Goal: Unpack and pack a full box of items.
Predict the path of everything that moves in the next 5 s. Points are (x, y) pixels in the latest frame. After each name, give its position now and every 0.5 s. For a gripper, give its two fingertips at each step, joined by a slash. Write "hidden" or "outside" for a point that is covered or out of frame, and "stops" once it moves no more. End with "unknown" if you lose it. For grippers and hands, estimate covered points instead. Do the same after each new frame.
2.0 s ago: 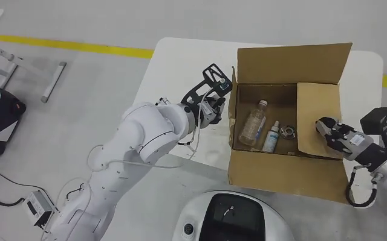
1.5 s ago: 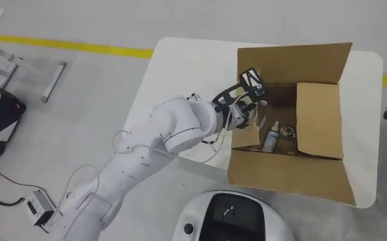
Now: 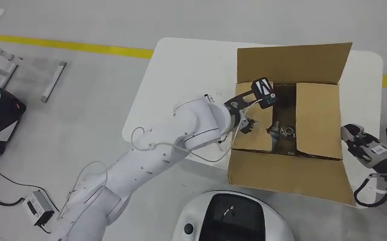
brown cardboard box: (288, 122) (273, 125) (273, 125) (273, 125) (273, 125) (273, 125) (273, 125) (273, 125) (276, 120) (276, 117) (276, 115)
small white spray bottle: (272, 138) (260, 139) (260, 139) (260, 139) (260, 139) (260, 139) (260, 139) (260, 139) (263, 137) (262, 143) (262, 144)
round metal fitting: (288, 132) (273, 135) (273, 135) (273, 135) (273, 135) (273, 135) (273, 135) (273, 135) (276, 133) (274, 138) (274, 139)
robot's left gripper: (247, 102)/(259, 127) (229, 75)/(255, 121) (225, 70)/(251, 118) (231, 91)/(242, 147) (217, 104)/(223, 159) (204, 108)/(205, 158) (207, 138)/(196, 179) (216, 147)/(206, 181) (223, 161)/(222, 162) (227, 145)/(224, 164) (226, 103)/(230, 150)
robot's right gripper: (339, 128)/(339, 128) (324, 132)/(324, 132) (357, 114)/(358, 114) (352, 119)/(352, 119) (347, 120)/(347, 120) (348, 120)/(349, 120) (346, 119)/(346, 119) (347, 119)/(347, 119) (346, 122)/(346, 122) (348, 119)/(349, 119) (356, 117)/(357, 117)

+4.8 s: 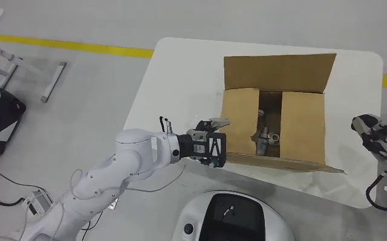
brown cardboard box: (276, 116) (276, 115) (276, 115) (276, 115) (276, 114) (276, 113) (276, 112) (275, 115) (275, 118) (271, 125) (266, 129)
robot's left gripper: (226, 117)/(225, 161) (226, 92)/(234, 138) (223, 92)/(231, 135) (221, 89)/(231, 133) (221, 88)/(231, 134) (211, 84)/(225, 131) (204, 81)/(219, 127) stops
robot's right gripper: (352, 119)/(352, 118) (361, 113)/(361, 113) (326, 126)/(326, 126) (310, 133)/(310, 133) (363, 94)/(363, 94) (343, 84)/(358, 78) (339, 91)/(364, 80) (336, 67)/(356, 65) (321, 60)/(321, 60) (308, 81)/(308, 80) (306, 88)/(306, 87)

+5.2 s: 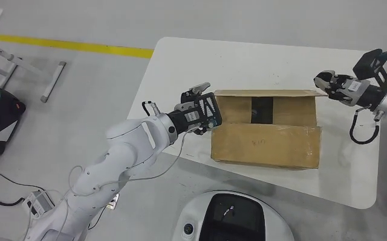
robot's left gripper: (204, 81)/(219, 127) (204, 81)/(219, 127) (204, 81)/(219, 127) (204, 81)/(219, 127) (204, 81)/(219, 127) (204, 81)/(219, 127) (204, 81)/(219, 127) (204, 81)/(219, 127) (189, 86)/(205, 126) (189, 127)/(189, 129) (200, 134)/(200, 134)
robot's right gripper: (313, 80)/(313, 79) (295, 93)/(295, 92) (284, 106)/(284, 106) (285, 96)/(285, 96) (272, 112)/(272, 112) (309, 78)/(309, 78) (317, 112)/(317, 112) (322, 114)/(323, 114) (325, 81)/(325, 81) (299, 82)/(299, 82) (273, 97)/(273, 97)

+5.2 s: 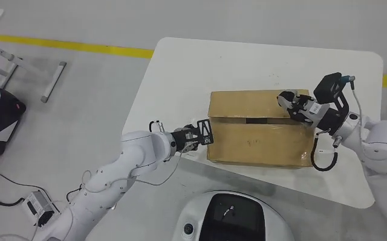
brown cardboard box: (261, 128) (272, 126) (279, 125) (279, 125) (279, 125) (279, 125) (278, 125) (277, 124) (275, 124) stops
clear tape strip: (203, 122) (203, 122) (203, 122) (203, 122) (203, 123) (206, 127) (205, 122) (209, 117) (213, 112) (215, 110) (215, 108)
robot's left gripper: (205, 134)/(205, 134) (222, 132)/(222, 133) (209, 112)/(216, 141) (205, 114)/(213, 153) (205, 114)/(213, 145) (208, 125)/(209, 126) (206, 115)/(206, 116) (204, 104)/(204, 104) (213, 95)/(213, 96) (213, 96)/(213, 97) (209, 94)/(209, 95)
robot's right gripper: (275, 98)/(276, 98) (289, 93)/(289, 92) (272, 106)/(272, 106) (269, 107)/(269, 107) (269, 106)/(269, 106) (269, 104)/(270, 104) (269, 105)/(269, 105) (268, 106)/(268, 106) (266, 107)/(266, 107) (266, 105)/(266, 105) (259, 115)/(259, 115)

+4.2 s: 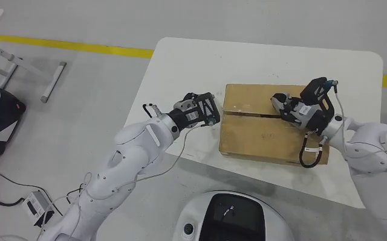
clear tape strip: (214, 110) (215, 109) (216, 108) (216, 107) (236, 108) (255, 110) (261, 111) (264, 113) stops
robot's left gripper: (212, 96)/(212, 96) (213, 96)/(213, 96) (208, 95)/(208, 96) (213, 96)/(215, 100) (228, 88)/(234, 106) (249, 84)/(254, 106) (273, 77)/(279, 125) (247, 62)/(261, 116) (228, 74)/(243, 123) (223, 76)/(240, 125) (217, 74)/(236, 122)
robot's right gripper: (269, 100)/(270, 99) (261, 113)/(261, 113) (259, 115)/(259, 115) (259, 115)/(259, 114) (258, 115)/(258, 115) (262, 113)/(262, 113) (265, 113)/(266, 113) (274, 107)/(275, 105) (298, 104)/(309, 95) (287, 142)/(300, 110) (275, 137)/(285, 114)

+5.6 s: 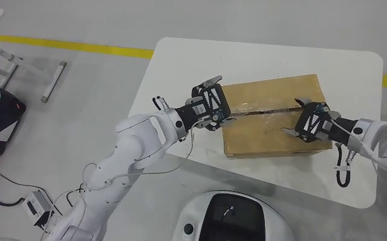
robot's left gripper: (217, 74)/(235, 123) (215, 74)/(234, 122) (209, 72)/(230, 120) (208, 72)/(230, 119) (211, 72)/(232, 120) (215, 75)/(235, 124) (219, 77)/(238, 126) stops
robot's right gripper: (281, 135)/(299, 98) (284, 133)/(299, 101) (272, 135)/(283, 105) (271, 119)/(275, 109) (283, 102)/(283, 102) (293, 96)/(294, 96) (302, 99)/(302, 99) (299, 106)/(299, 106) (298, 108)/(299, 108) (297, 110)/(298, 110) (302, 105)/(303, 105)

